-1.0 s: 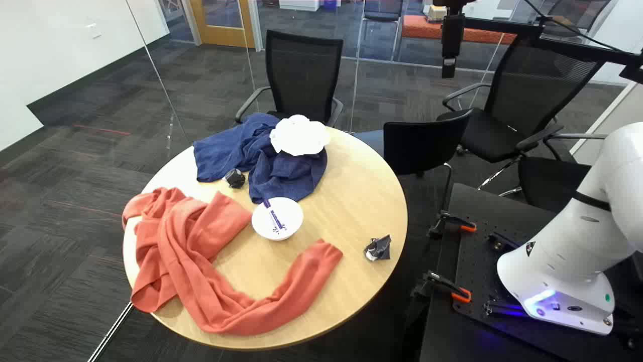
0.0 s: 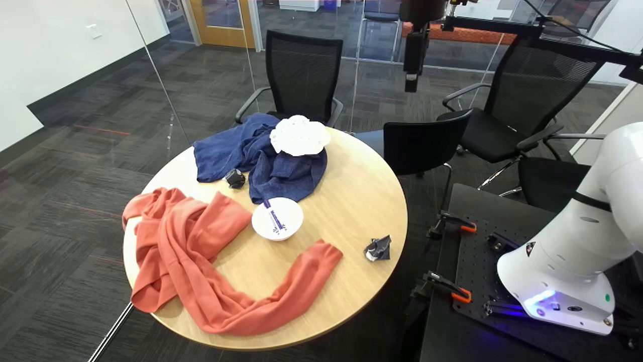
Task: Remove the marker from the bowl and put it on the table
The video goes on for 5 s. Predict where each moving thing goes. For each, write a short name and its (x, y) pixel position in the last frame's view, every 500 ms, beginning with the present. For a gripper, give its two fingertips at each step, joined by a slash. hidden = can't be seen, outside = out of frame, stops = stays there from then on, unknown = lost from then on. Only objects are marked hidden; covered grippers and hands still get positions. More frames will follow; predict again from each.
gripper: (416, 74)/(411, 89) (362, 107)/(349, 124) (329, 136)/(309, 155) (325, 139)/(305, 158) (309, 147)/(286, 164) (300, 170)/(274, 187) (293, 181)/(268, 198) (290, 190)/(266, 207) (289, 198)/(266, 215) (289, 203)/(266, 220) (287, 208)/(269, 221)

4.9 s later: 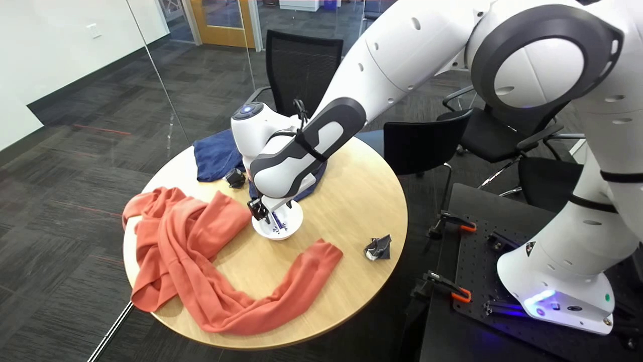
purple and white marker: (273, 214) (273, 214) (274, 214) (275, 213) (269, 198) (282, 182) (314, 178) (338, 192) (349, 204) (355, 212) (349, 211)
gripper: (288, 206)/(268, 221) (287, 209)/(268, 223) (282, 214)/(271, 222) (280, 218)/(275, 221) (270, 207)/(265, 211) (281, 176)/(276, 178) (320, 173)/(314, 175) (342, 190)/(336, 191) (353, 204)/(347, 204) (362, 210)/(353, 210) (365, 204)/(342, 204)

